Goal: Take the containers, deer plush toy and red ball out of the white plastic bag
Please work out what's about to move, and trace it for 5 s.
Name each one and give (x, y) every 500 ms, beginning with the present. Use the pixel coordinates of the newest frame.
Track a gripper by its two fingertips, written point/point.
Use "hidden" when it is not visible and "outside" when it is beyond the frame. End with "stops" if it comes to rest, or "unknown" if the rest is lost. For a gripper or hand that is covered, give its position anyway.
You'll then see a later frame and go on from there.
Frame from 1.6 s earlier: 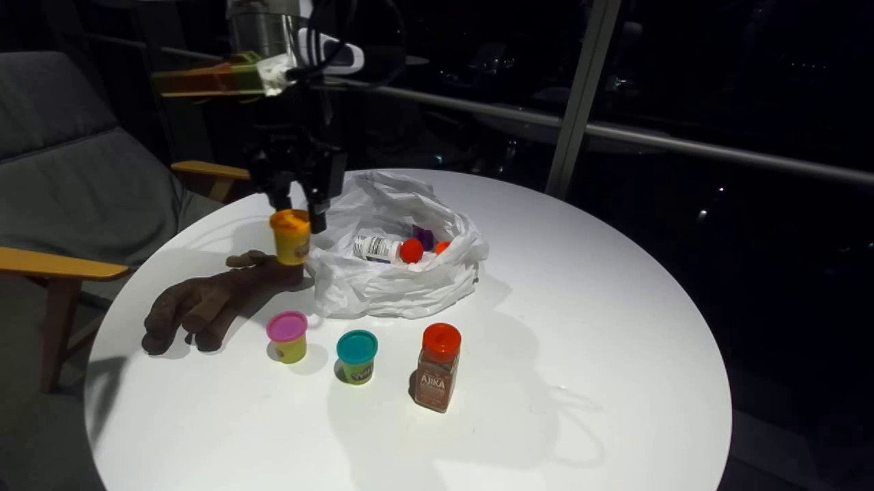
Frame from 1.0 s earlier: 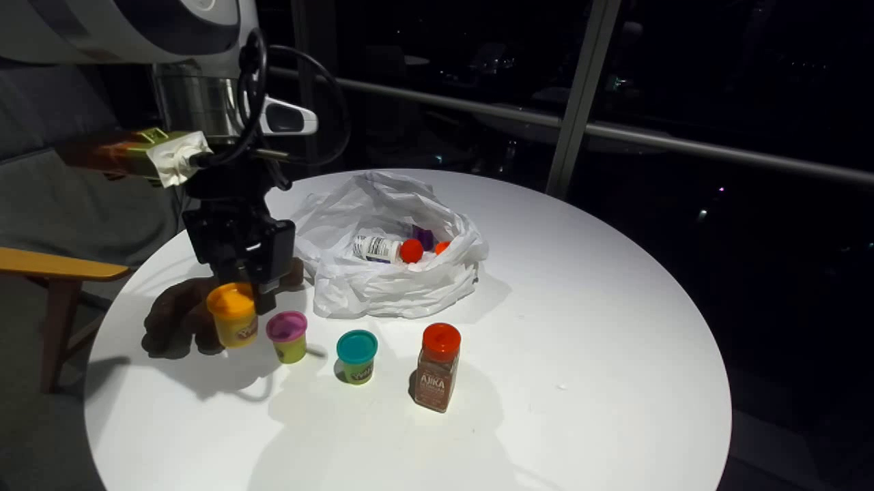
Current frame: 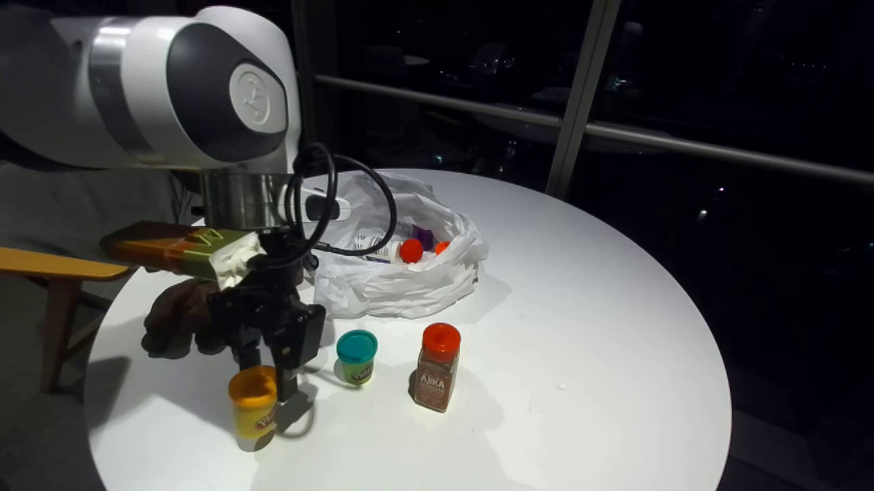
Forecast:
yellow tub with orange lid: (254, 401) (267, 395) (281, 388) stops
gripper: (288, 394)/(255, 384) (305, 384)/(271, 375) (319, 348)/(262, 334) (296, 272)/(239, 260) (350, 226)/(303, 213) (403, 225)/(364, 205) (410, 236)/(378, 210) (419, 272)/(391, 243) (445, 279)/(419, 251) (464, 262)/(438, 236) (454, 276)/(431, 252)

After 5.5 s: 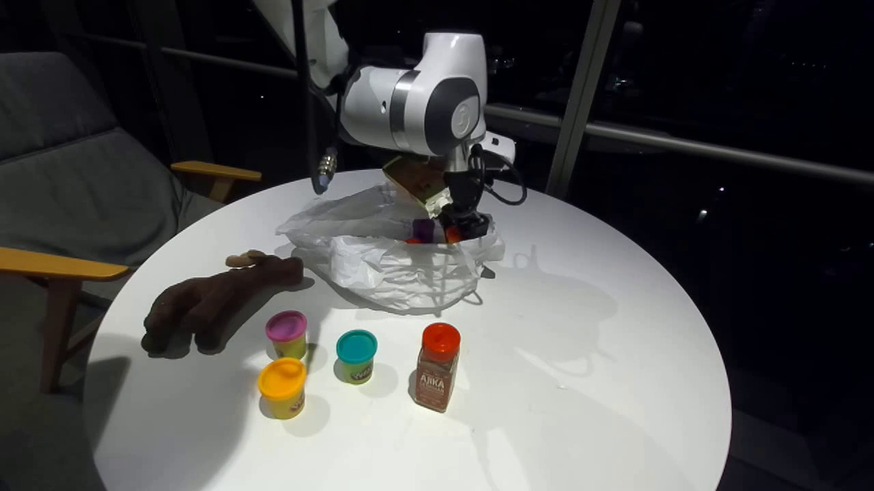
yellow tub with red lid: (455, 241) (440, 198) (407, 187) (444, 241) (483, 301) (500, 335) (506, 342) stops
gripper: (466, 257)/(452, 245) (447, 210)/(432, 198) (410, 195)/(395, 182) (460, 255)/(442, 237) (496, 322)/(477, 302) (509, 355)/(492, 333) (521, 363)/(496, 329) (480, 265)/(449, 234) (403, 225)/(377, 197) (388, 251)/(368, 223) (396, 263)/(380, 236)

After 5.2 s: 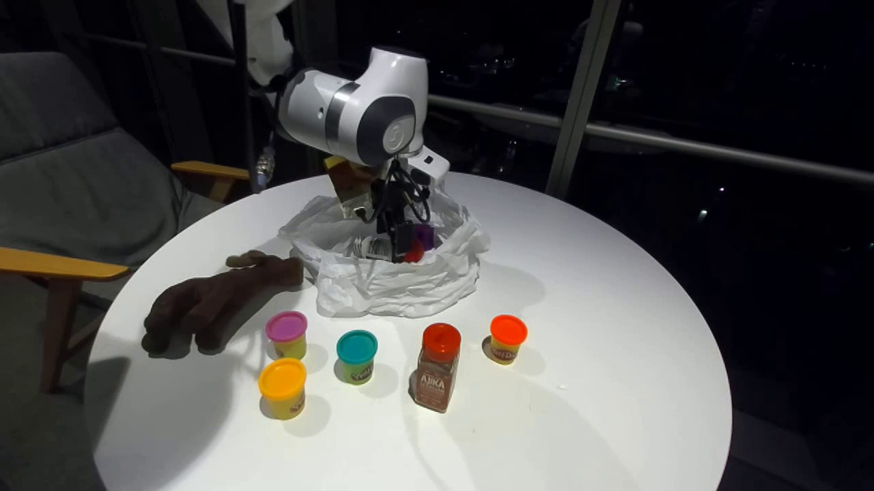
white pill bottle: (374, 247) (375, 245) (378, 220) (371, 198) (327, 216) (247, 251) (168, 312) (144, 340) (183, 329) (223, 319) (235, 320)
gripper: (398, 263)/(383, 235) (399, 259)/(391, 242) (403, 239)/(394, 223) (400, 204)/(391, 189) (373, 216)/(363, 200) (281, 273)/(273, 251) (178, 329)/(170, 303) (183, 378)/(169, 356) (225, 345)/(206, 329) (257, 318)/(235, 307) (280, 301)/(249, 291)

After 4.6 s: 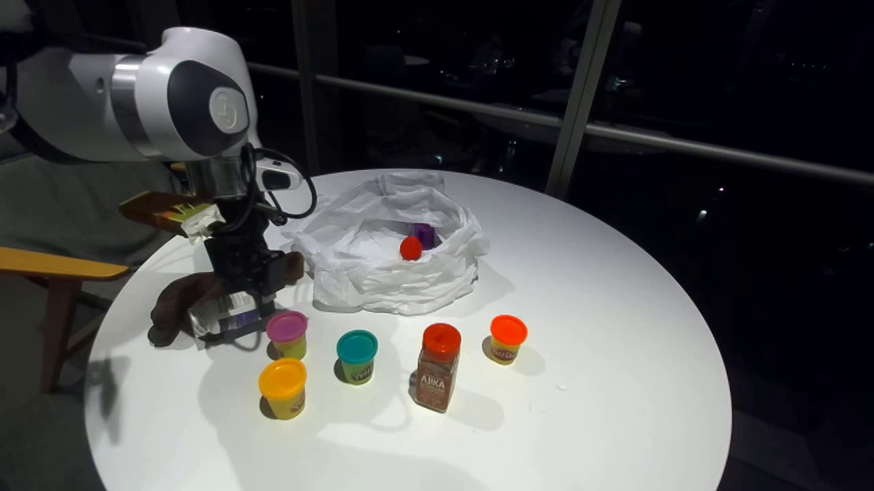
red ball: (411, 248) (411, 248) (411, 248) (411, 248) (411, 248) (411, 248) (411, 248) (411, 248) (410, 243) (399, 225) (380, 199)
gripper: (267, 313)/(244, 305) (283, 296)/(248, 285) (303, 237)/(268, 221) (372, 216)/(338, 197) (394, 231)/(360, 210) (418, 243)/(386, 222) (429, 251)/(398, 231) (427, 258)/(402, 241) (425, 250)/(409, 240) (415, 230)/(400, 221) (396, 206)/(379, 197)

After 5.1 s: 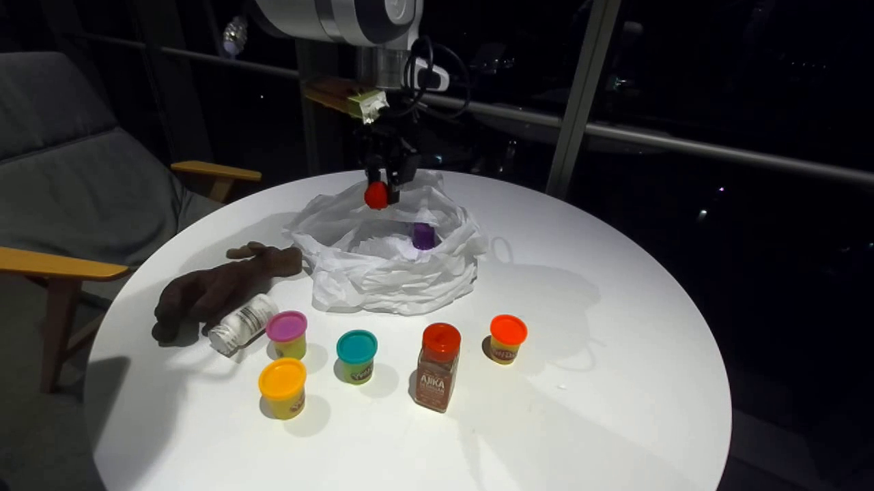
red ball: (377, 195) (379, 192) (388, 218) (411, 242) (427, 255) (426, 287) (424, 319) (420, 336) (412, 336) stops
gripper: (394, 204)/(377, 195) (398, 198)/(383, 186) (401, 235)/(389, 215) (446, 257)/(430, 232) (444, 276)/(427, 255) (452, 327)/(436, 305) (444, 337)/(429, 318) (448, 335)/(424, 306) (409, 229)/(378, 205) (369, 236)/(335, 216) (405, 268)/(367, 253)

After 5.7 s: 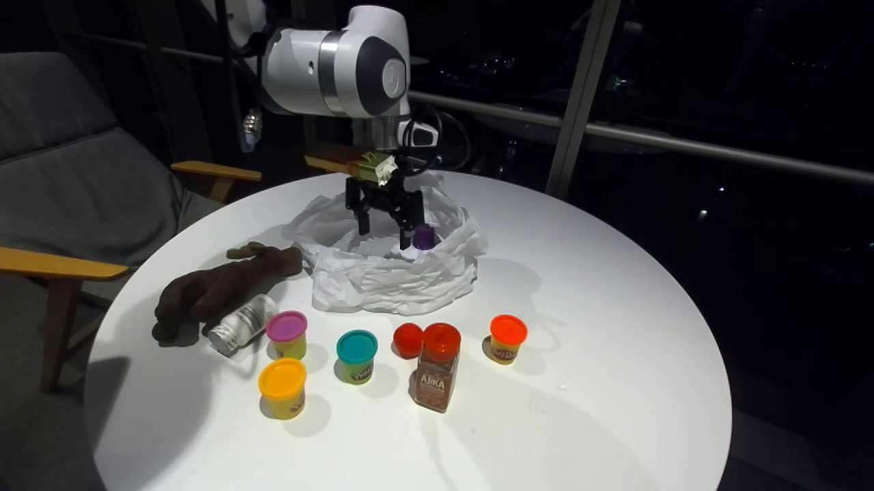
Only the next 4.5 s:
small purple container: (423, 236) (423, 236) (423, 236) (423, 233) (422, 233) (415, 228) (403, 220) (364, 192) (369, 181) (373, 173)
gripper: (405, 248)/(367, 235) (419, 247)/(382, 235) (433, 245)/(396, 233) (438, 239)/(402, 228) (437, 238)/(411, 230) (435, 237)/(416, 231) (411, 227)/(394, 220) (372, 195)/(355, 188) (370, 168)/(356, 158) (372, 188)/(364, 174)

